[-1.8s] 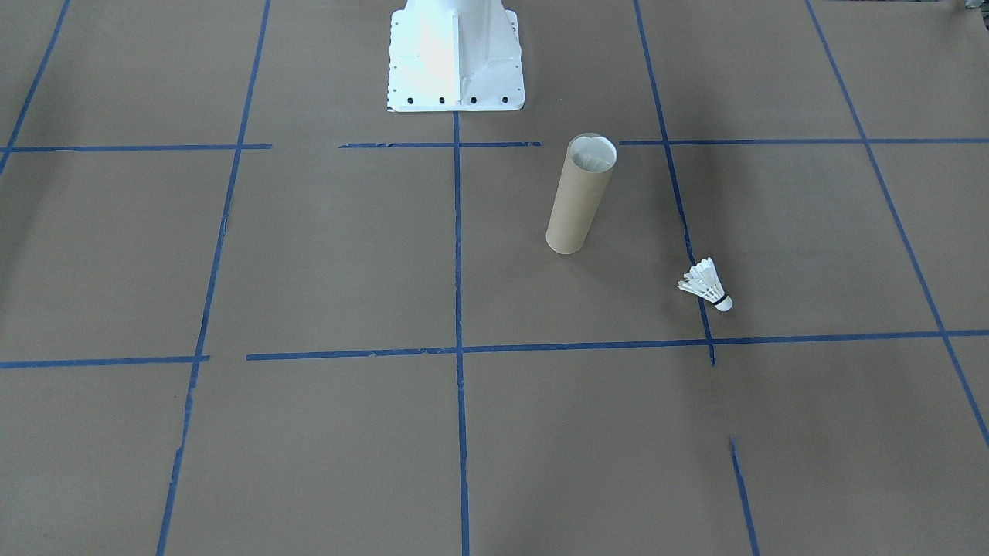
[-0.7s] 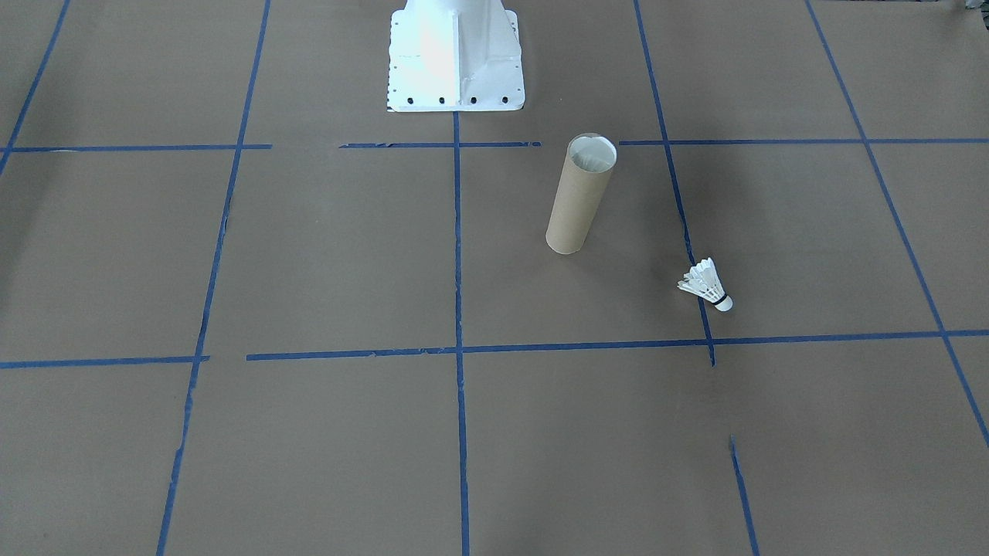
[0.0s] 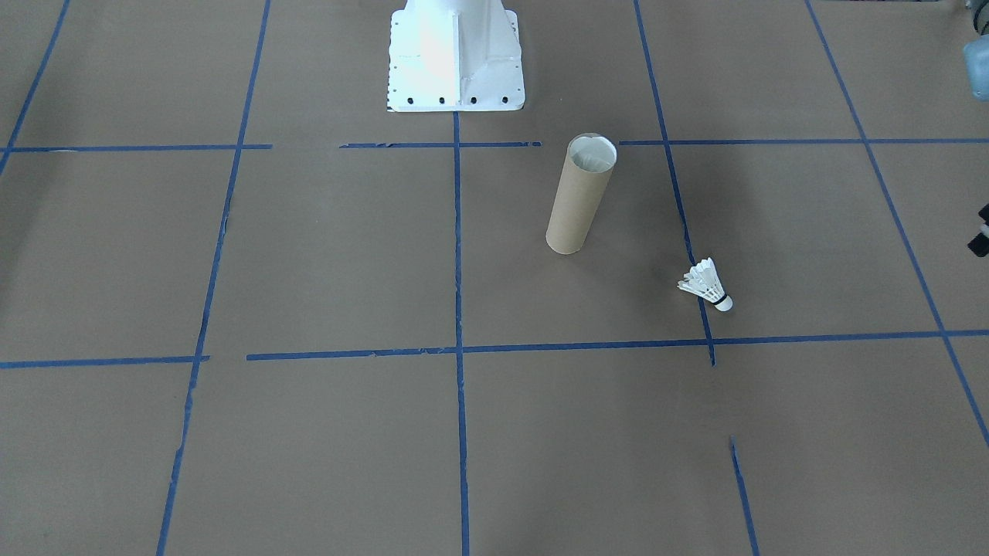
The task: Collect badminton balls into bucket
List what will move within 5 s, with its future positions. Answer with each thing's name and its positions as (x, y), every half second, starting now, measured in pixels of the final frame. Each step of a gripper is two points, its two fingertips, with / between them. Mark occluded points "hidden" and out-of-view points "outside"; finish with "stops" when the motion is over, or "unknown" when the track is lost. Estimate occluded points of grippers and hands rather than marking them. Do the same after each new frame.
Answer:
white shuttlecock: (705, 284) (705, 284) (705, 284) (705, 284) (705, 284) (704, 285) (703, 285) (702, 286) (704, 286) (711, 281) (720, 270)
black robot gripper: (975, 252)/(980, 247) (867, 267)/(872, 262) (785, 277)/(789, 271) (734, 283)/(736, 275) (701, 290)/(700, 280) (695, 290)/(694, 280) (698, 288)/(699, 279) (702, 286)/(704, 278) (705, 284)/(707, 276) (709, 276)/(712, 269) (716, 263)/(720, 256)

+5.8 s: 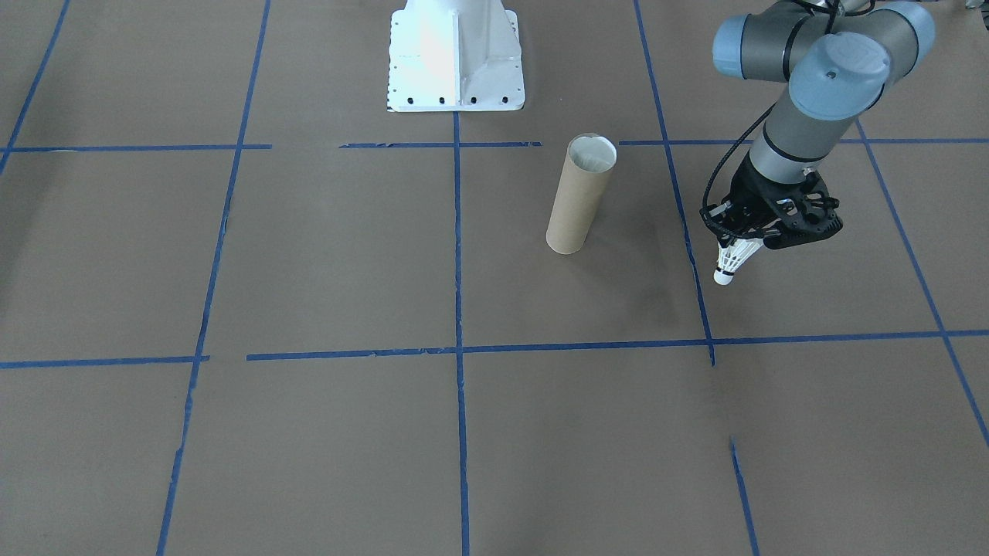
white shuttlecock: (736, 253) (729, 231) (710, 198) (683, 174) (654, 155) (627, 134) (606, 123) (600, 128) (600, 127) (597, 130) (594, 134)
black robot gripper: (726, 242)/(732, 236) (720, 218)/(726, 215) (704, 186)/(703, 181) (682, 167)/(679, 160) (657, 151)/(654, 145) (632, 134)/(630, 128) (612, 126)/(611, 120) (606, 133)/(604, 126) (606, 132)/(604, 125) (603, 136)/(601, 129) (599, 141)/(597, 135)

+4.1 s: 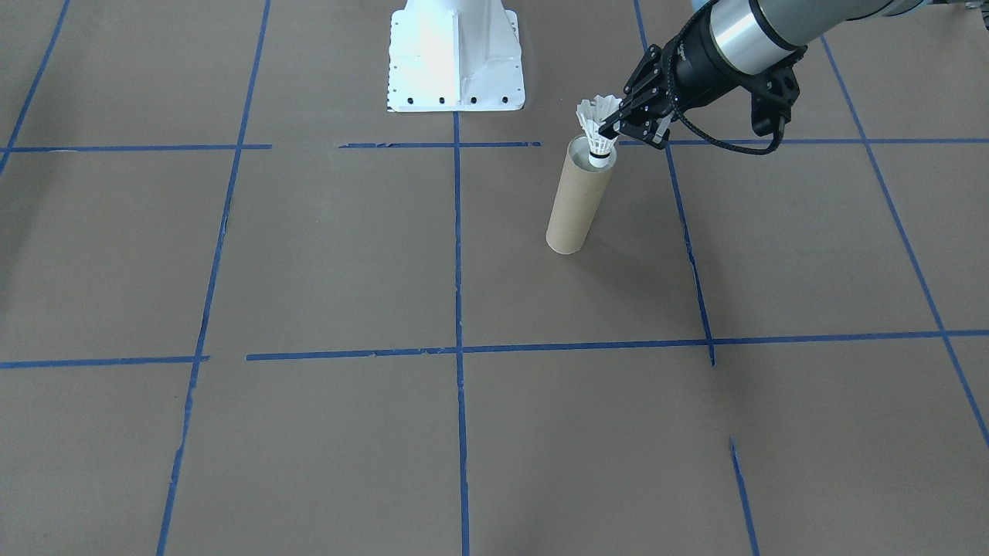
white shuttlecock: (600, 127) (596, 131) (593, 135) (591, 148) (589, 158) stops
black robot gripper: (606, 131)/(604, 125) (602, 137)/(600, 131) (598, 142)/(597, 136) (598, 151)/(609, 116) (622, 165)/(638, 117) (696, 189)/(701, 165) (746, 205)/(743, 198) outside outside outside outside

